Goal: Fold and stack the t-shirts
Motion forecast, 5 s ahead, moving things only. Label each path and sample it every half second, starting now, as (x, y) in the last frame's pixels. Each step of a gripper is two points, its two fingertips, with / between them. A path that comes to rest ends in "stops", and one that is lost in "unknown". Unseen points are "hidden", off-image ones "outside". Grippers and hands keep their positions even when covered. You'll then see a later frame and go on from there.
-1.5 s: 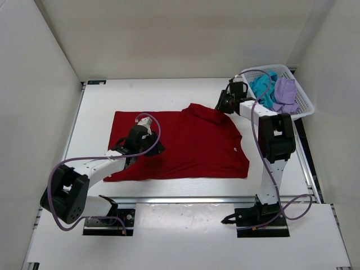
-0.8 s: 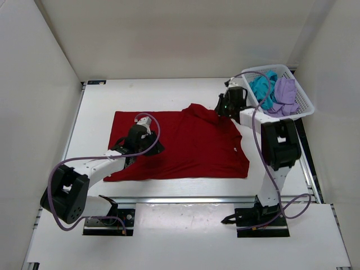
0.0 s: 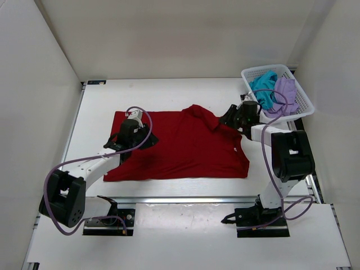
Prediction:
robot's left gripper: (154, 141)/(158, 140) (154, 141)/(158, 140) (153, 139)/(157, 138) (153, 139)/(157, 138) (150, 136)/(154, 135) (150, 138)/(154, 137) (150, 139)/(154, 137) (151, 140)/(155, 138) (149, 139)/(153, 138) (145, 138)/(149, 136) (143, 136)/(148, 134)
robot's right gripper: (219, 120)/(222, 121) (222, 127)/(224, 129) (219, 120)/(222, 124) (216, 115)/(219, 118) (198, 112)/(199, 112) (214, 132)/(217, 132) (206, 129)/(209, 130) (201, 117)/(204, 118) (176, 112)/(179, 112) (201, 133)/(203, 133) (186, 135)/(189, 136)

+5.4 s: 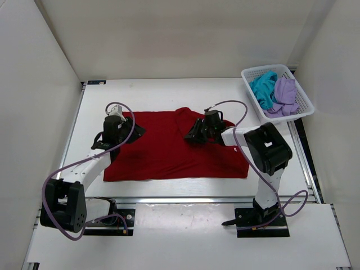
robot's left gripper: (141, 132)/(144, 130) (140, 130)/(144, 128) (141, 131)/(145, 128) (139, 130)/(143, 127) (139, 129)/(142, 127) (130, 122)/(133, 119) (107, 119)/(112, 116) (108, 113)/(114, 109) (112, 112)/(117, 110) (113, 113)/(117, 111) (116, 112)/(116, 112)
robot's right gripper: (185, 137)/(188, 139) (184, 136)/(186, 137) (183, 135)/(185, 136) (182, 134)/(185, 136) (183, 134)/(185, 135) (184, 134)/(185, 134) (187, 123)/(187, 123) (187, 123)/(188, 124) (187, 124)/(188, 125) (193, 120)/(194, 120) (197, 117)/(198, 118)

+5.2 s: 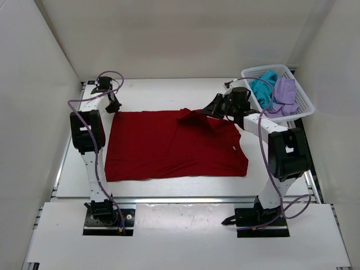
red t-shirt: (175, 145) (174, 144) (175, 149) (176, 154) stops
robot's left gripper: (116, 111)/(116, 111) (112, 107)/(112, 107) (110, 117)/(110, 117) (105, 134)/(105, 134) (104, 147)/(107, 144) (124, 127)/(126, 125) (154, 151)/(157, 150) (153, 147)/(156, 147) (154, 147)/(157, 147) (154, 146)/(157, 146) (151, 144)/(153, 143)
robot's right gripper: (201, 111)/(201, 112) (214, 117)/(214, 117) (225, 124)/(226, 125) (231, 152)/(232, 153) (236, 164)/(237, 165) (222, 152)/(223, 152) (200, 161)/(203, 161) (202, 158)/(206, 157) (205, 158)/(206, 157) (200, 153)/(201, 153) (189, 157)/(190, 157)

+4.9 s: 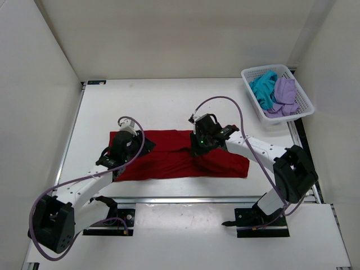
red t-shirt: (177, 154) (177, 154) (177, 154) (177, 154) (177, 154) (178, 154) (175, 148) (163, 131) (162, 128) (162, 128) (179, 134)
robot's left gripper: (152, 144)/(154, 143) (148, 143)/(151, 142) (153, 142)/(156, 141) (148, 139)/(150, 137) (141, 142)/(142, 140) (158, 130)/(160, 129) (172, 148)/(175, 147) (159, 145)/(163, 145) (152, 145)/(156, 144) (154, 146)/(158, 145) (161, 154)/(165, 153)
robot's right gripper: (191, 155)/(192, 155) (188, 159)/(192, 158) (224, 132)/(226, 132) (229, 133)/(230, 133) (237, 138)/(238, 138) (228, 132)/(230, 133) (210, 136)/(211, 136) (197, 95)/(203, 96) (180, 155)/(186, 155) (167, 149)/(169, 150) (211, 144)/(214, 147)

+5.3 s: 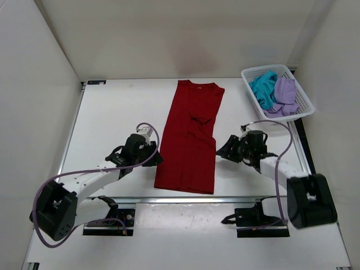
red t-shirt: (190, 137) (190, 137) (190, 137) (191, 132) (192, 128) (192, 125) (192, 123) (191, 123) (189, 129) stops
robot's left gripper: (157, 160)/(163, 160) (148, 176)/(156, 177) (156, 182)/(160, 183) (155, 185)/(155, 185) (164, 137)/(164, 137) (169, 123)/(169, 123) (162, 120)/(167, 118) (170, 148)/(173, 147) (168, 156)/(172, 156) (166, 162)/(169, 161) (164, 163)/(168, 162)
robot's right gripper: (216, 153)/(221, 155) (211, 176)/(216, 178) (209, 188)/(212, 189) (206, 194)/(207, 194) (217, 142)/(218, 143) (217, 129)/(218, 129) (218, 125)/(222, 127) (192, 139)/(193, 139) (187, 140)/(188, 140) (185, 149)/(186, 149) (196, 119)/(197, 119)

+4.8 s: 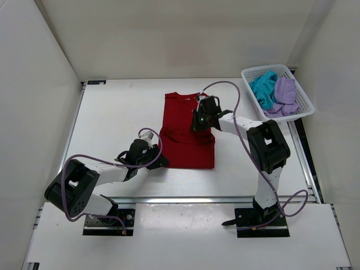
red t-shirt: (188, 131) (188, 131) (188, 131) (187, 131) (187, 132) (187, 132) (188, 136) (191, 132) (192, 125) (188, 112) (187, 109)
robot's left gripper: (165, 162)/(168, 161) (163, 161)/(167, 161) (163, 162)/(167, 161) (159, 159)/(163, 158) (151, 163)/(157, 162) (156, 162)/(160, 161) (158, 169)/(158, 169) (162, 153)/(162, 153) (165, 112)/(165, 112) (144, 106)/(152, 99) (162, 114)/(167, 112)
robot's right gripper: (190, 129)/(191, 129) (191, 143)/(192, 143) (203, 141)/(204, 141) (203, 135)/(204, 135) (212, 159)/(213, 160) (208, 162)/(215, 164) (208, 174)/(209, 174) (214, 156)/(215, 156) (216, 100)/(217, 101) (210, 82)/(213, 84) (199, 90)/(200, 91)

